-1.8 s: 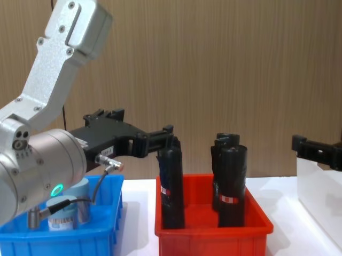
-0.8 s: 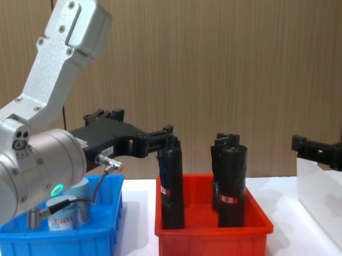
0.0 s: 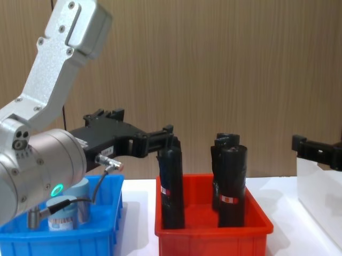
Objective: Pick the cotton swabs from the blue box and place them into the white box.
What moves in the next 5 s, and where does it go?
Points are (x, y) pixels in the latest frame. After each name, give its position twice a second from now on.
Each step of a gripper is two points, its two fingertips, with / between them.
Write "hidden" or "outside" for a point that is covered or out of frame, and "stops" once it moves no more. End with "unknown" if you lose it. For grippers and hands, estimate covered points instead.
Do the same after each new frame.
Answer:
left gripper: (120, 114)/(170, 134) (115, 117)/(165, 137) (84, 131)/(134, 150) (60, 147)/(110, 161) (46, 161)/(94, 170) (41, 171)/(88, 177) (40, 178)/(86, 183) (40, 183)/(85, 188) (42, 188)/(86, 193) (43, 192)/(87, 198) (40, 191)/(85, 198)

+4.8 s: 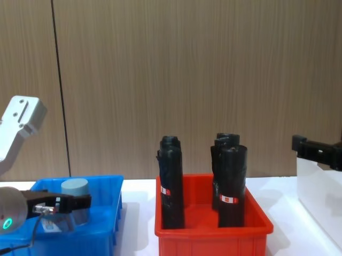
cotton swab jar with blue lid: (57, 216) (61, 215) (61, 215) (62, 215) (62, 215) (62, 214) (62, 214) (62, 214) (65, 207) (71, 190) (88, 168)
left gripper: (44, 194)/(88, 201) (33, 187)/(79, 195) (29, 183)/(74, 191) (31, 190)/(76, 196) (37, 191)/(81, 196) (40, 192)/(84, 198) (37, 197)/(80, 203) (44, 202)/(82, 206) (54, 195)/(85, 200) (58, 175)/(88, 182) (74, 150)/(105, 158)

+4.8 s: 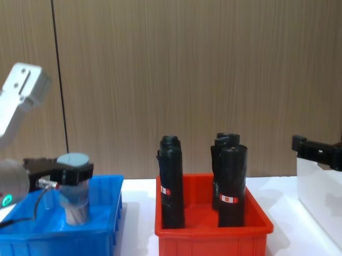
cotton swab jar with blue lid: (74, 180) (111, 150) (148, 119) (194, 98) (232, 87) (245, 84) (248, 82) (250, 82) (250, 82) (250, 81) (251, 79)
left gripper: (60, 163)/(90, 171) (95, 131)/(127, 138) (130, 98)/(163, 106) (174, 76)/(210, 83) (210, 66)/(248, 69) (222, 62)/(261, 65) (226, 61)/(265, 63) (227, 60)/(266, 63) stops
right gripper: (296, 143)/(341, 133) (296, 143)/(341, 133) (296, 143)/(341, 133) (296, 143)/(341, 133) (296, 143)/(341, 133) (296, 143)/(341, 133) (286, 145)/(335, 132) (267, 139)/(313, 121) (248, 123)/(292, 103) (237, 116)/(279, 97) (234, 113)/(273, 96)

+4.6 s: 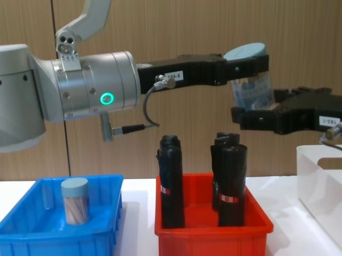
cotton swab jar with blue lid: (250, 81) (251, 78) (252, 76) (253, 76) (262, 89) (292, 119) (339, 132) hidden hidden hidden hidden
right gripper: (235, 115)/(276, 96) (234, 112)/(272, 95) (234, 109)/(268, 95) (235, 108)/(266, 95) (245, 119)/(276, 107) (277, 145)/(308, 133) (331, 153)/(341, 142) outside outside outside outside

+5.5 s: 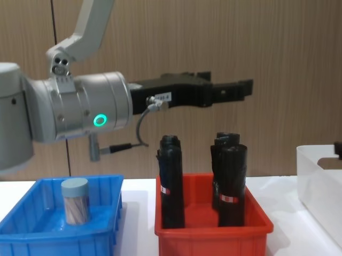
left gripper: (207, 77)/(250, 87) (183, 93)/(226, 106) (157, 104)/(203, 121) (133, 112)/(181, 130) (121, 114)/(170, 134) stops
right gripper: (337, 148)/(341, 140) (308, 146)/(341, 137) (296, 143)/(341, 133) (296, 143)/(341, 133) (295, 144)/(341, 134) (287, 148)/(335, 139) (268, 158)/(310, 146) (254, 162)/(291, 150) (241, 163)/(274, 153) (232, 161)/(263, 153) (226, 160)/(254, 153)

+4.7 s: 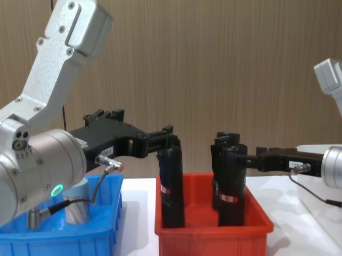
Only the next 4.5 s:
black garbage bag roll: (232, 188) (232, 188) (232, 188) (232, 188) (232, 177) (239, 152) (274, 111) (313, 89) hidden (340, 168)
right gripper: (229, 160)/(259, 153) (224, 161)/(251, 153) (220, 162)/(242, 153) (215, 163)/(225, 152) (214, 150)/(214, 139) (223, 124)/(222, 113) (259, 81)/(257, 70) (297, 58)/(295, 46) outside outside

